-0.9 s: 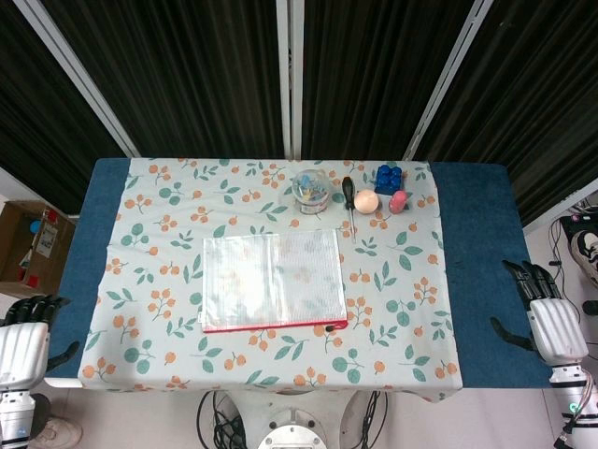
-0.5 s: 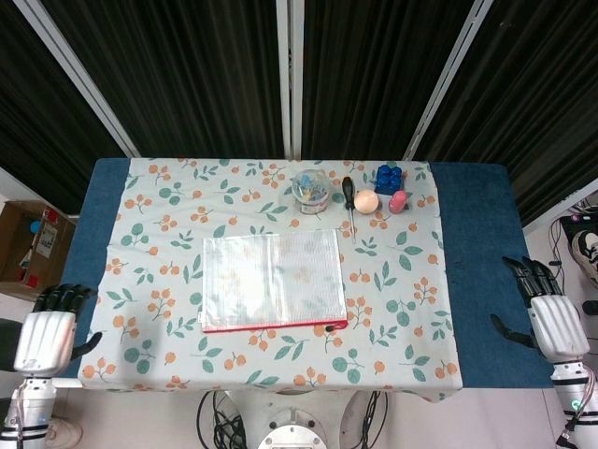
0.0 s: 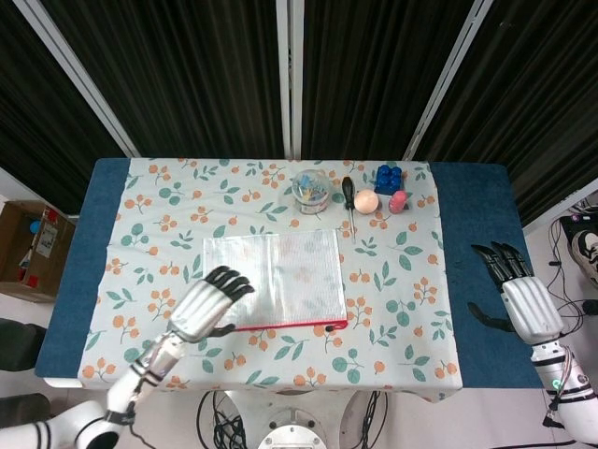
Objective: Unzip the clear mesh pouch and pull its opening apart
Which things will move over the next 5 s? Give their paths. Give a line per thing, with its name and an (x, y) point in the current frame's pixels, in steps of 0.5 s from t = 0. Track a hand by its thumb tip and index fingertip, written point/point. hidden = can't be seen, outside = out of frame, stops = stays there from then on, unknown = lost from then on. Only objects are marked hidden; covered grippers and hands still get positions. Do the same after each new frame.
clear mesh pouch with red zipper: (273, 280) (273, 280) (270, 275) (263, 260) (259, 253) (259, 253) (259, 253) (259, 253) (254, 247) (240, 246) (238, 248)
left hand: (235, 326)/(253, 290) (282, 327)/(304, 294) (294, 322)/(314, 289) (289, 312)/(305, 284) (310, 312)/(322, 296) (324, 314)/(336, 300) (328, 318)/(339, 303) (325, 315)/(335, 300) (292, 289)/(293, 278) (259, 282)/(257, 274) (254, 282)/(251, 273)
right hand: (469, 303)/(472, 246) (474, 303)/(478, 246) (476, 302)/(480, 245) (473, 303)/(478, 246) (475, 302)/(479, 245) (477, 302)/(483, 245) (477, 303)/(483, 246) (474, 302)/(480, 244) (439, 292)/(432, 235) (345, 280)/(320, 251) (279, 277)/(261, 261)

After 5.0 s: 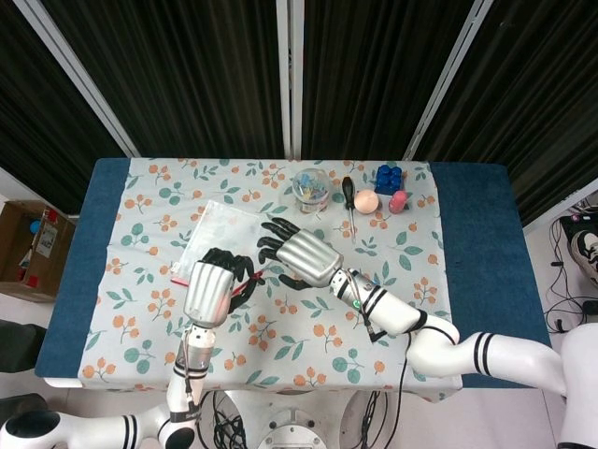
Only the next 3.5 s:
clear mesh pouch with red zipper: (238, 248) (243, 247) (251, 247) (258, 245) (263, 244) (264, 244) (276, 263) (294, 274)
left hand: (254, 282)/(251, 273) (249, 282)/(247, 274) (242, 280)/(239, 275) (236, 284)/(232, 279) (214, 285)/(211, 279) (195, 281)/(191, 277) (170, 274)/(162, 238) (120, 290)/(111, 244)
right hand: (279, 277)/(261, 261) (263, 267)/(257, 263) (262, 255)/(256, 251) (269, 239)/(263, 237) (289, 225)/(282, 223) (295, 226)/(288, 225) (310, 274)/(304, 273) (376, 302)/(356, 260)

